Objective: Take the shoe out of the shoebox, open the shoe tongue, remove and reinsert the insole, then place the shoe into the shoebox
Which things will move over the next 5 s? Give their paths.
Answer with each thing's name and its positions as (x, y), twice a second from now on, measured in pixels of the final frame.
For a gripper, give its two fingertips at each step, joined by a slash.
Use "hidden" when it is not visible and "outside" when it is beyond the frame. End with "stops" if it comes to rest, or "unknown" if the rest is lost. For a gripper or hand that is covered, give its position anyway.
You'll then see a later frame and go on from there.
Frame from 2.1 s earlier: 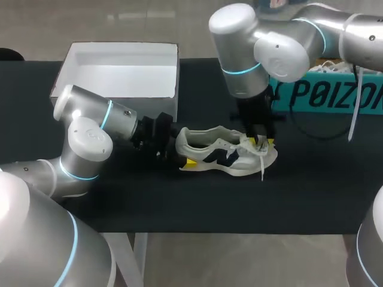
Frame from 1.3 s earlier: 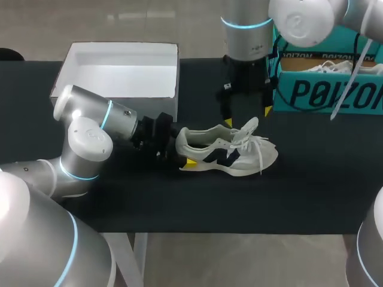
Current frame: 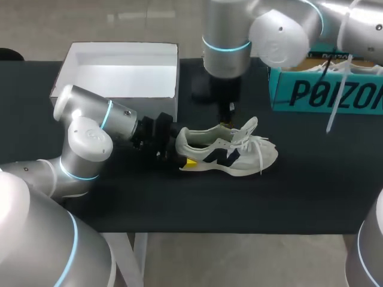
robot's right gripper: (224, 125)/(224, 125) (220, 138)/(220, 138) (219, 135)/(219, 135) (218, 138)/(218, 138) (221, 148)/(221, 148) (219, 146)/(219, 143) (216, 153)/(216, 146) (219, 158)/(218, 151) (218, 154)/(217, 154) (218, 154)/(218, 154) (223, 149)/(222, 149)

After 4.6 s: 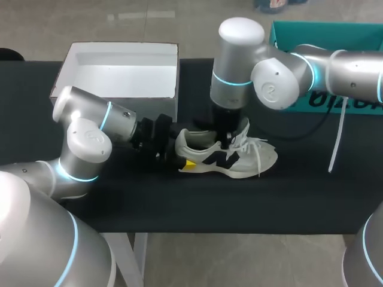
black and blue insole: (226, 154) (227, 151) (226, 147) (223, 140) (214, 120) (211, 100) (214, 82) (216, 84) (223, 89) (231, 93) (237, 98)
robot's right gripper: (219, 154)/(219, 154) (224, 148)/(224, 148) (223, 139)/(223, 139) (222, 133)/(222, 133) (214, 117)/(214, 117) (209, 90)/(209, 90) (213, 68)/(213, 68) (221, 73)/(221, 73) (226, 80)/(226, 80) (237, 84)/(237, 84) (245, 89)/(245, 89)

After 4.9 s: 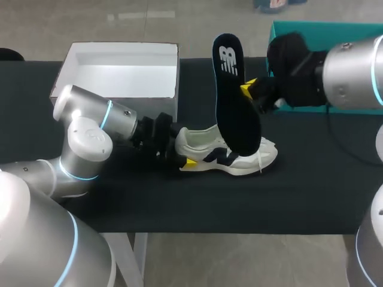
black and blue insole: (236, 97) (240, 102) (244, 106) (253, 99) (251, 94) (240, 90) (243, 93) stops
robot's right gripper: (243, 89)/(243, 89) (250, 99)/(250, 99) (255, 99)/(255, 99) (263, 91)/(263, 91) (259, 86)/(259, 85) (252, 82)/(252, 82) (256, 86)/(256, 86) stops

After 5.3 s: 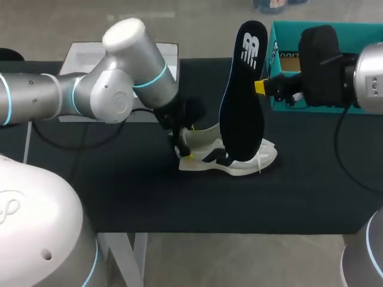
white sneaker: (226, 149) (226, 149) (226, 149) (226, 149) (226, 149) (226, 149) (226, 148) (236, 141) (239, 138) (234, 132) (231, 131)
robot's left gripper: (192, 137)/(191, 158) (194, 132)/(192, 153) (187, 130)/(187, 153) (189, 122)/(190, 145) (207, 110)/(210, 133) (225, 127)/(226, 139) (226, 137)/(226, 137) (238, 130)/(237, 130) (242, 129)/(241, 129) (237, 124)/(237, 124) (237, 129)/(236, 129)

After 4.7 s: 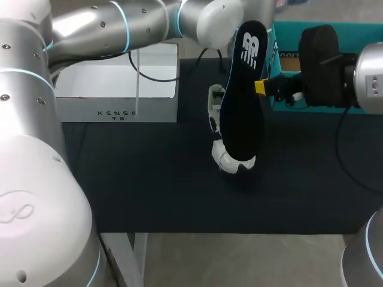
black and blue insole: (244, 94) (244, 94) (244, 94) (244, 94) (245, 88) (254, 68) (270, 57) (276, 61) (277, 73) (265, 72) (254, 69)
robot's left gripper: (236, 126)/(236, 126) (240, 134)/(239, 134) (245, 136)/(240, 136) (256, 115)/(231, 121) (257, 93)/(229, 104) (252, 84)/(227, 101) (243, 74)/(220, 90) (243, 68)/(225, 85) (230, 60)/(219, 80) (241, 62)/(232, 80) (245, 68)/(240, 80)
robot's right gripper: (256, 86)/(256, 86) (256, 86)/(256, 86) (256, 86)/(256, 86) (256, 86)/(256, 86) (260, 79)/(260, 79) (264, 60)/(264, 60) (293, 46)/(293, 46) (292, 53)/(292, 53) (293, 66)/(293, 66) (278, 58)/(278, 58) (261, 51)/(261, 51)

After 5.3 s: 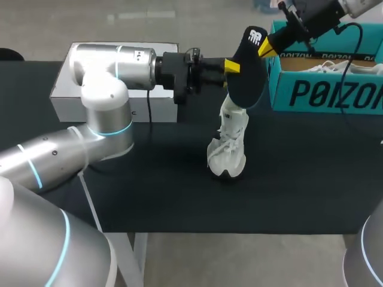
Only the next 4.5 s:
black and blue insole: (248, 68) (244, 71) (245, 70) (250, 69) (254, 73) (253, 74) (251, 74) (250, 73) (242, 65) (238, 59)
robot's left gripper: (239, 70)/(238, 79) (241, 61)/(240, 83) (242, 70)/(241, 72) (248, 73)/(248, 74) (248, 72)/(247, 73) (250, 74)/(250, 75) (248, 73)/(247, 74) (246, 72)/(246, 73) (243, 65)/(242, 66) (231, 56)/(231, 58)
robot's right gripper: (259, 54)/(259, 54) (254, 59)/(254, 59) (254, 57)/(254, 57) (256, 48)/(264, 57) (256, 40)/(284, 52) (259, 33)/(287, 47) (265, 31)/(289, 47) (267, 33)/(292, 49) (269, 35)/(294, 51) (269, 35)/(295, 51)

